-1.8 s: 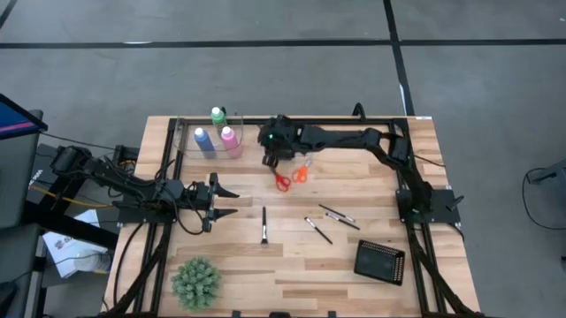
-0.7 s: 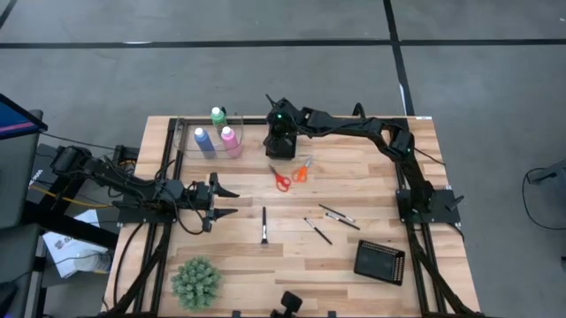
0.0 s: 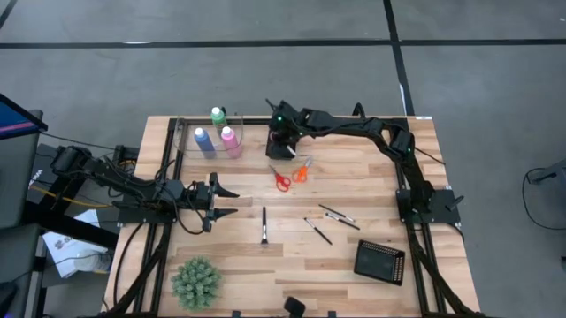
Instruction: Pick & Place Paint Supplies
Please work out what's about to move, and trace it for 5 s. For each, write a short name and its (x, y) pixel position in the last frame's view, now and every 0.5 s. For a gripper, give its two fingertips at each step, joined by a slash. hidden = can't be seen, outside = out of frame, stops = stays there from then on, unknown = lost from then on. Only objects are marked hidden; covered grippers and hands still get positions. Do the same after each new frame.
robot's right gripper: (274, 141)/(274, 141) (272, 138)/(272, 138) (271, 141)/(272, 139) (270, 158)/(274, 150) (274, 196)/(274, 183) (284, 187)/(286, 175) (282, 194)/(284, 183) (285, 198)/(285, 197) (283, 200)/(283, 200) stops

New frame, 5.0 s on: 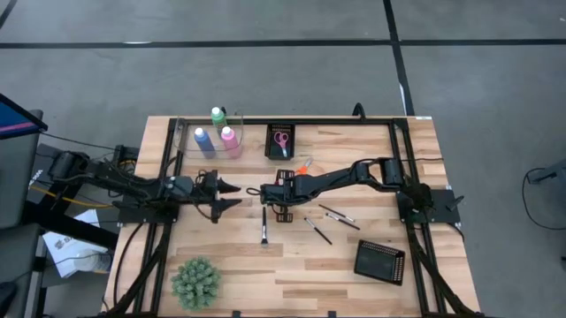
robot's left gripper: (241, 189)/(242, 200) (248, 188)/(249, 196) (258, 191)/(261, 198) (268, 192)/(271, 201) (269, 192)/(271, 198) stops
robot's right gripper: (280, 200)/(280, 200) (280, 201)/(280, 201) (280, 201)/(280, 201) (281, 202)/(281, 202) (280, 202)/(280, 202) (279, 202)/(279, 202) (278, 202)/(278, 202) (277, 202)/(277, 202) (277, 202)/(277, 202) (273, 208)/(273, 207) (260, 249)/(256, 236)

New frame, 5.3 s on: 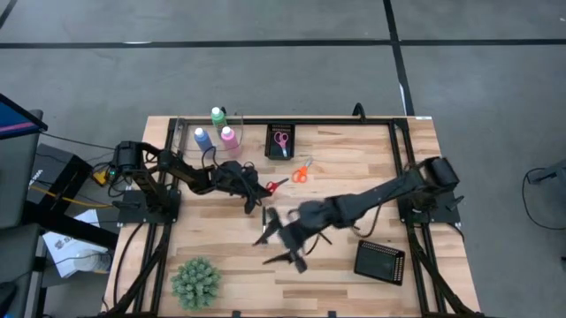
red scissors: (275, 185) (279, 177) (287, 145) (284, 140) (282, 137) (284, 144) stops
robot's left gripper: (272, 195)/(272, 195) (276, 186)/(276, 186) (286, 155)/(286, 155) (282, 145)/(282, 145) (282, 146)/(282, 147) (284, 147)/(287, 151) (282, 161)/(282, 169) (239, 179)/(239, 187) (234, 183)/(235, 191) stops
robot's right gripper: (262, 262)/(254, 245) (308, 232)/(303, 217) (318, 226)/(314, 212) (318, 228)/(313, 214) (318, 228)/(313, 214) (317, 227)/(313, 213) (311, 218)/(309, 204) (282, 215)/(282, 202) (288, 200)/(289, 188) (301, 187)/(302, 177) (299, 196)/(299, 186)

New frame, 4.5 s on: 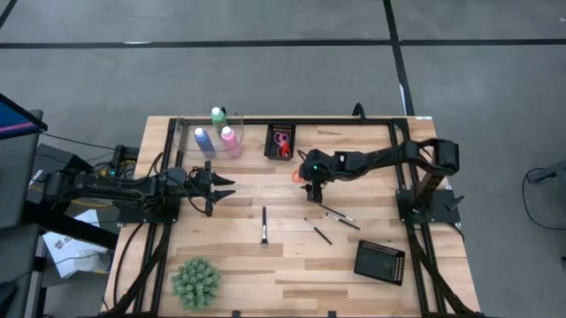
orange scissors: (302, 171) hidden hidden hidden (264, 203) (264, 203) (264, 203) (264, 203) (263, 200) (260, 192) (267, 174)
robot's left gripper: (235, 183)/(236, 191) (235, 183)/(236, 191) (235, 183)/(236, 191) (235, 183)/(236, 191) (235, 183)/(236, 190) (236, 188)/(237, 195) (253, 203)/(252, 211) (257, 205)/(255, 221) (262, 201)/(261, 214) (258, 203)/(258, 203) (266, 182)/(266, 182)
robot's right gripper: (301, 187)/(302, 177) (299, 196)/(299, 186) (295, 196)/(295, 196) (282, 207)/(282, 207) (262, 199)/(262, 199) (267, 200)/(267, 200) (275, 200)/(275, 200) (282, 201)/(282, 201) (287, 202)/(287, 202) (288, 204)/(288, 204) (287, 207)/(287, 207)

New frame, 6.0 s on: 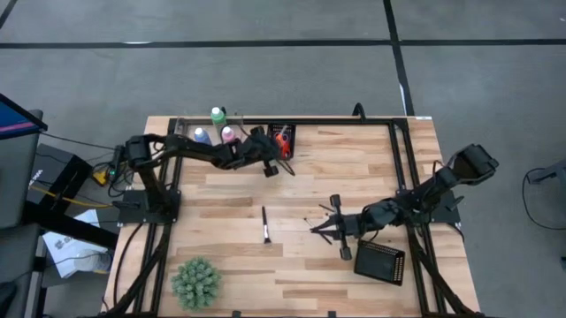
robot's left gripper: (279, 148)/(279, 149) (279, 147)/(280, 152) (287, 155)/(287, 166) (240, 190)/(237, 200) (232, 198)/(228, 210) (235, 194)/(233, 206) (239, 188)/(238, 200) stops
robot's right gripper: (310, 231)/(310, 231) (310, 231)/(310, 231) (310, 233)/(310, 233) (319, 234)/(319, 234) (336, 211)/(333, 200) (341, 209)/(339, 199) (350, 201)/(349, 194) (345, 202)/(345, 196) (321, 217)/(323, 206) (334, 221)/(337, 208) (335, 224)/(339, 211)

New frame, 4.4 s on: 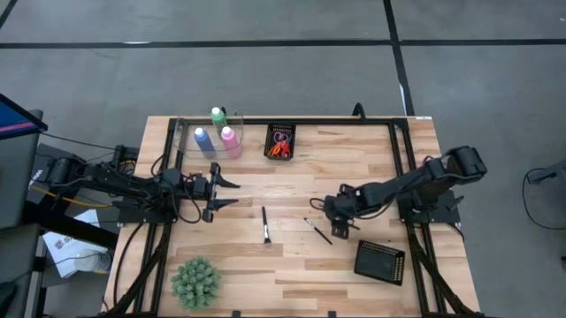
robot's right gripper: (331, 221)/(334, 208) (334, 224)/(339, 212) (333, 228)/(338, 215) (337, 226)/(340, 216) (336, 226)/(338, 220) (334, 225)/(336, 219) (317, 223)/(322, 210) (311, 234)/(314, 224) (312, 231)/(312, 230) (308, 232)/(308, 232) (291, 234)/(291, 234)

